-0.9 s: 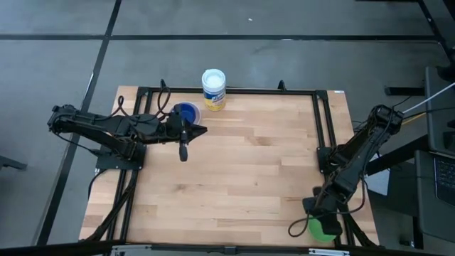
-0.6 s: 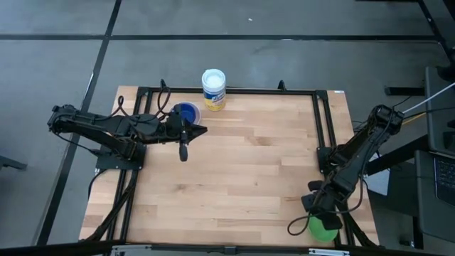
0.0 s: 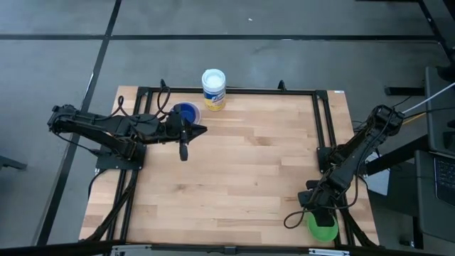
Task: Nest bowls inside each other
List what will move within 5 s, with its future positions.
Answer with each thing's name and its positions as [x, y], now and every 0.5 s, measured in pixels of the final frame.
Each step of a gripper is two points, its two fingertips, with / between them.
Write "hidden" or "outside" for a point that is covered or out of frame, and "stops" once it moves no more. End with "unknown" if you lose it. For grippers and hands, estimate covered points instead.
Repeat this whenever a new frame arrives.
green bowl: [323, 227] [276, 205] [241, 165] [221, 123] [214, 106] [213, 102] [211, 95] [208, 93] [192, 95] [185, 101] [184, 110]
robot's left gripper: [207, 129]/[207, 130] [202, 119]/[202, 120] [178, 112]/[178, 113] [192, 113]/[193, 115] [191, 101]/[195, 105] [197, 100]/[203, 106] [199, 98]/[204, 102] [196, 94]/[196, 94] [181, 89]/[181, 89] [170, 104]/[170, 104] [173, 105]/[173, 105]
robot's right gripper: [316, 216]/[314, 209] [292, 208]/[292, 208] [233, 147]/[233, 147] [226, 112]/[226, 112] [222, 92]/[222, 92] [222, 92]/[222, 92] [220, 87]/[220, 87] [215, 94]/[217, 91] [205, 115]/[208, 108] [208, 156]/[208, 150] [215, 153]/[214, 147]

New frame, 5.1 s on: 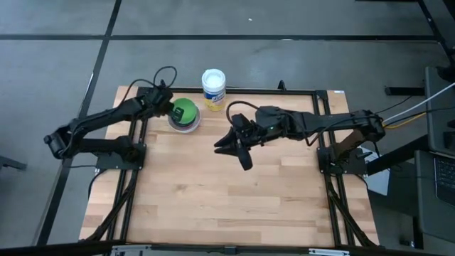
robot's left gripper: [173, 105]/[173, 105] [173, 110]/[173, 110] [174, 100]/[180, 103] [161, 94]/[163, 101] [165, 112]/[166, 117] [174, 116]/[176, 120] [177, 125]/[178, 128] stops
robot's right gripper: [215, 151]/[215, 146] [215, 148]/[214, 141] [216, 147]/[215, 140] [259, 125]/[259, 119] [280, 141]/[279, 135] [280, 139]/[281, 134] [280, 142]/[281, 138] [281, 137]/[282, 135] stops

